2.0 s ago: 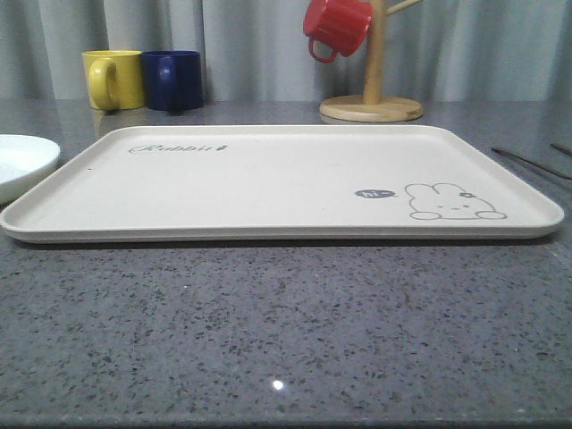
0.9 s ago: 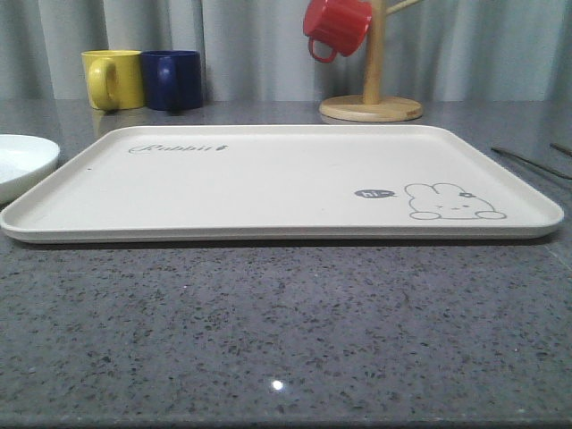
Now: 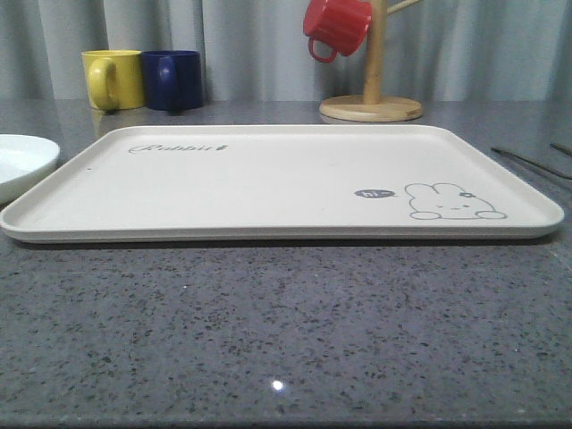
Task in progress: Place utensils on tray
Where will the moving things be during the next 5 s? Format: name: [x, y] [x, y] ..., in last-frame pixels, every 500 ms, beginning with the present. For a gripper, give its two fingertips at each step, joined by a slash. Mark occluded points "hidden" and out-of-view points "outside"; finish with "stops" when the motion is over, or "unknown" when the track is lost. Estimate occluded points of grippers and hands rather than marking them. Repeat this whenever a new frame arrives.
white plate: [20, 166] [20, 166] [20, 166] [20, 166] [20, 166] [12, 115] [76, 73] [167, 129] [190, 168] [193, 173] [194, 174]
robot's left gripper: outside outside outside outside outside outside outside [65, 42]/[66, 41] [88, 86]/[90, 86] [79, 83]/[105, 74] outside

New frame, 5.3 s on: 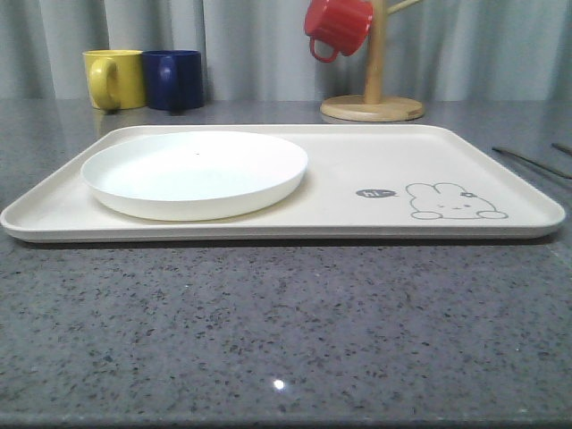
metal fork: [538, 164] [538, 164] [538, 164] [538, 164] [538, 164] [538, 164] [538, 164] [538, 164] [534, 130] [448, 119] [370, 158]
robot's right gripper: outside outside outside outside outside outside [525, 136]/[570, 138] [525, 162]/[555, 163] [535, 143]/[541, 143] [413, 88]/[419, 90] [333, 138]/[339, 139]

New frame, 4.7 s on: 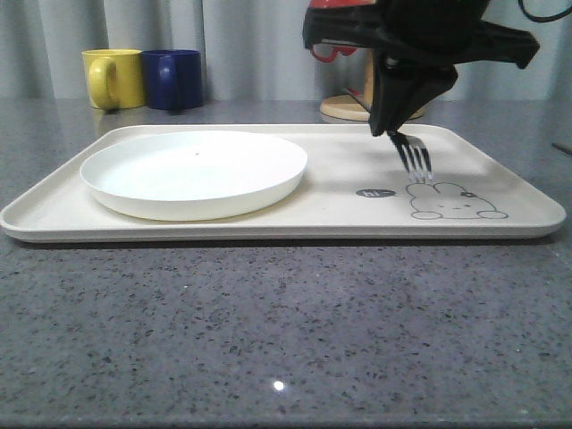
metal fork: [392, 134] [356, 174] [357, 179] stops
metal chopsticks: [564, 149] [564, 149] [564, 149] [564, 149] [564, 149] [564, 149] [564, 149] [564, 149] [525, 104] [441, 109] [399, 171]
robot's right gripper: [368, 108]/[375, 109] [330, 148]/[336, 149] [321, 151]/[344, 154] [354, 75]/[385, 80] [559, 61]/outside outside outside outside [553, 63]/[566, 65] [406, 81]/[418, 83] [372, 146]/[383, 147]

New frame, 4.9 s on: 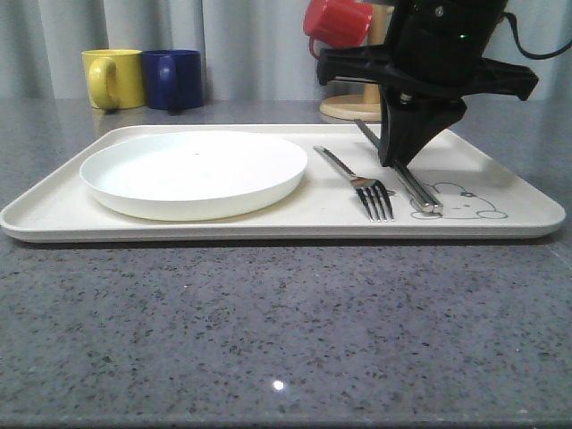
metal chopsticks: [400, 169] [394, 181] stops
metal spoon: hidden hidden hidden hidden hidden hidden hidden hidden hidden [542, 81] [515, 113]
robot's right gripper: [374, 142]/[385, 143] [369, 156]/[385, 158] [362, 123]/[405, 128] [563, 50]/outside outside outside outside outside outside outside [460, 96]/[466, 97]

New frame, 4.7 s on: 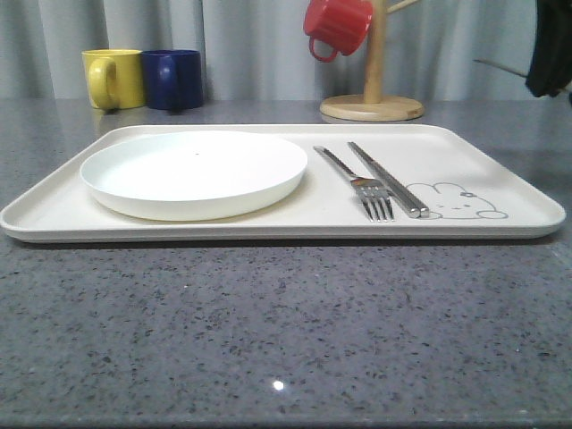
metal spoon: [542, 81] [498, 134] [454, 186] stops
robot's right gripper: [527, 69]/[534, 70] [433, 127]/[439, 127] [418, 159]/[426, 160] [413, 110]/[454, 114] outside outside outside outside outside outside outside

